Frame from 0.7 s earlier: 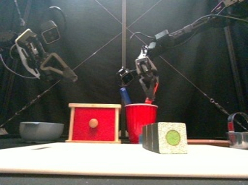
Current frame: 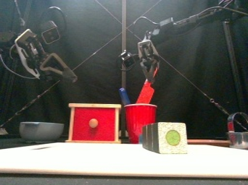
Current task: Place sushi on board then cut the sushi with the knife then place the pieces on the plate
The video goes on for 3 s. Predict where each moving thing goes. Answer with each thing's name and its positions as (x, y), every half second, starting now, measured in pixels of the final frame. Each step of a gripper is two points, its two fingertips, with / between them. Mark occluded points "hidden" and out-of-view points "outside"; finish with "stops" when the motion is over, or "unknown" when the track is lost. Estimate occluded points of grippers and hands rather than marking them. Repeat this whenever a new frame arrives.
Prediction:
red plastic knife: (146, 93) (151, 68) (153, 50) (158, 59) (158, 66) (153, 70) (148, 74)
left gripper: (76, 80)/(72, 80) (76, 80)/(72, 81) (81, 71)/(77, 72) (89, 58)/(84, 59) (101, 52)/(96, 59) (117, 52)/(112, 69) (120, 62)/(113, 76)
right gripper: (152, 82)/(149, 80) (162, 54)/(159, 53) (170, 42)/(168, 40) (178, 55)/(176, 52) (180, 62)/(179, 60) (178, 67)/(177, 64) (173, 71)/(172, 68)

